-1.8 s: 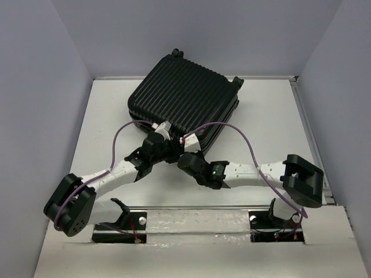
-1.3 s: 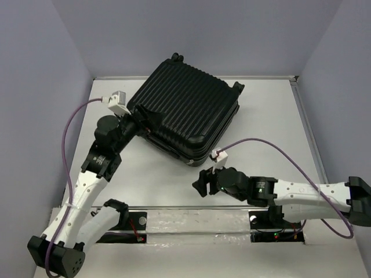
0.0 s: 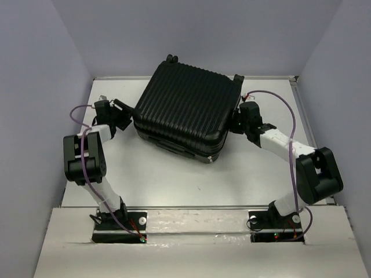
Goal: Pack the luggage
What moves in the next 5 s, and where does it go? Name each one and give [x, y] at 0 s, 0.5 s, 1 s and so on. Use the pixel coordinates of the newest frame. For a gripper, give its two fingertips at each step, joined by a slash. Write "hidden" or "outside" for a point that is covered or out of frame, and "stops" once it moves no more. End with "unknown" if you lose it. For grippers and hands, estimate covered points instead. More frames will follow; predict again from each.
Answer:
black ribbed suitcase: [186, 111] [176, 108] [169, 107] [169, 105] [175, 103] [191, 105] [199, 107] [195, 105] [188, 103] stops
robot's left gripper: [133, 120]/[139, 110] [133, 146]/[139, 137] [121, 125]/[134, 115] [111, 115]/[125, 105] [125, 106]/[132, 101] [154, 126]/[154, 126] [142, 123]/[156, 119] [144, 141]/[158, 136] [140, 139]/[151, 135] [143, 144]/[148, 140] [144, 141]/[149, 137]
robot's right gripper: [227, 125]/[227, 125] [218, 112]/[224, 113] [221, 111]/[234, 110] [196, 122]/[210, 121] [211, 109]/[212, 109] [242, 116]/[242, 116] [237, 125]/[252, 126] [228, 119]/[242, 119] [233, 132]/[237, 131] [232, 132]/[239, 132] [230, 130]/[235, 129]

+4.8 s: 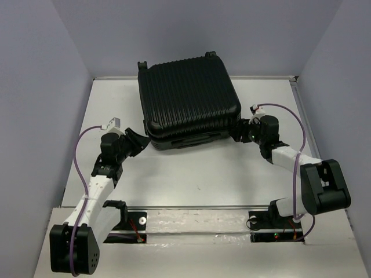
black ribbed suitcase: [188, 103] [188, 101] [178, 100] [176, 101] [176, 101] [176, 101] [177, 99] [178, 99] [180, 101] [180, 106] [183, 111]
robot's left gripper: [144, 142]/[149, 138] [144, 141]/[148, 137] [161, 142]/[165, 139] [158, 136]/[167, 131] [147, 149]/[155, 141] [155, 140]/[159, 135] [160, 134]/[160, 133] [160, 134]/[161, 131] [168, 138]/[169, 136] [170, 146]/[172, 144] [175, 153]/[178, 151]
robot's right gripper: [229, 131]/[236, 130] [233, 126]/[233, 126] [216, 139]/[216, 139] [199, 144]/[199, 144] [200, 145]/[200, 145] [199, 146]/[199, 146] [200, 146]/[200, 146] [189, 144]/[189, 144] [162, 146]/[162, 146] [205, 150]/[216, 149] [214, 151]/[219, 150]

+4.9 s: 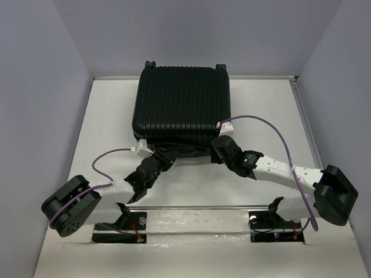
black ribbed suitcase: [182, 111] [186, 112] [184, 108] [183, 104] [189, 103] [194, 108] [197, 109] [201, 112] [202, 114] [199, 111] [196, 117]
robot's left gripper: [175, 152]/[177, 150] [182, 155]/[184, 153] [184, 155]/[186, 153] [179, 144]/[181, 142] [179, 142]/[181, 140] [187, 153]/[188, 152] [186, 148]/[187, 146] [212, 171]/[220, 172] [141, 102]/[155, 94] [153, 117]/[163, 109] [168, 146]/[180, 140]
robot's right gripper: [212, 151]/[219, 150] [214, 150]/[222, 149] [224, 148]/[224, 148] [207, 146]/[207, 146] [203, 147]/[203, 147] [220, 146]/[220, 146] [178, 150]/[178, 150] [234, 109]/[251, 112] [242, 102]/[258, 108] [229, 94]/[240, 98] [222, 88]/[233, 89]

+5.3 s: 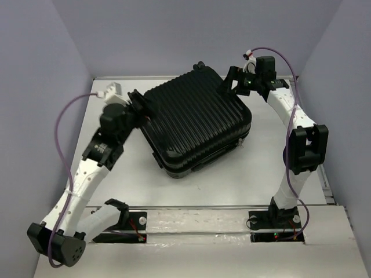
black ribbed suitcase: [194, 122] [184, 126] [183, 127] [185, 127] [186, 127] [187, 133] [187, 138] [187, 138] [187, 138] [178, 130] [164, 116]
robot's left gripper: [143, 112]/[159, 103] [122, 99]/[132, 86] [128, 96]/[136, 84] [132, 92]/[134, 86] [134, 85]/[137, 77] [132, 95]/[134, 86] [127, 115]/[129, 107] [107, 107]/[117, 93] [118, 138]/[126, 132] [124, 152]/[131, 146] [122, 149]/[129, 143]
robot's right gripper: [216, 89]/[228, 92] [215, 100]/[226, 99] [218, 115]/[229, 113] [220, 119]/[231, 116] [219, 104]/[232, 103] [218, 100]/[231, 100] [221, 109]/[235, 110] [214, 156]/[214, 156] [204, 191]/[204, 191] [202, 173]/[202, 173] [202, 138]/[203, 138]

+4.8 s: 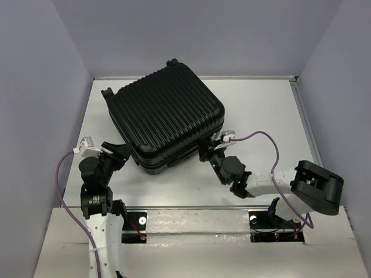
black ribbed suitcase: [165, 117] [162, 114] [162, 114] [162, 114] [163, 113] [180, 117] [191, 119] [197, 119] stops
robot's left gripper: [124, 151]/[130, 144] [118, 150]/[122, 143] [122, 153]/[124, 147] [122, 151]/[124, 148] [127, 150]/[128, 148] [148, 155]/[149, 154] [151, 158]/[152, 157] [124, 131]/[134, 121] [137, 110]/[146, 99] [138, 99]/[147, 87] [141, 94]/[145, 88]
robot's right gripper: [197, 139]/[197, 139] [220, 131]/[228, 130] [204, 137]/[211, 134] [206, 134]/[211, 132] [207, 131]/[207, 131] [169, 177]/[169, 177] [158, 183]/[163, 179] [203, 184]/[205, 183] [216, 158]/[225, 160] [215, 162]/[223, 163] [214, 165]/[224, 166]

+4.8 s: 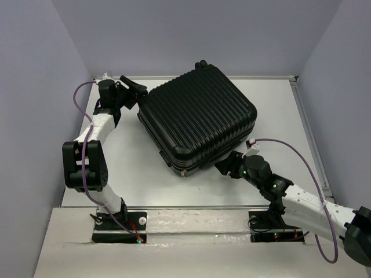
black ribbed suitcase: [197, 119] [196, 121] [185, 119] [182, 118] [185, 117] [188, 115] [188, 115] [188, 120] [192, 110] [196, 108] [195, 106]
robot's left gripper: [139, 97]/[146, 87] [140, 94]/[144, 87] [123, 123]/[125, 116] [127, 133]/[130, 127] [129, 131]/[133, 123] [131, 126]/[135, 118] [132, 125]/[136, 117] [129, 128]/[133, 121] [146, 136]/[150, 130] [167, 144]/[171, 140] [185, 148]/[188, 146]
robot's right gripper: [215, 163]/[224, 165] [220, 161]/[225, 162] [218, 129]/[225, 130] [222, 155]/[224, 155] [217, 160]/[223, 157] [218, 162]/[225, 159] [217, 161]/[220, 159] [205, 175]/[205, 175] [183, 155]/[183, 155] [175, 161]/[175, 161] [169, 155]/[169, 155]

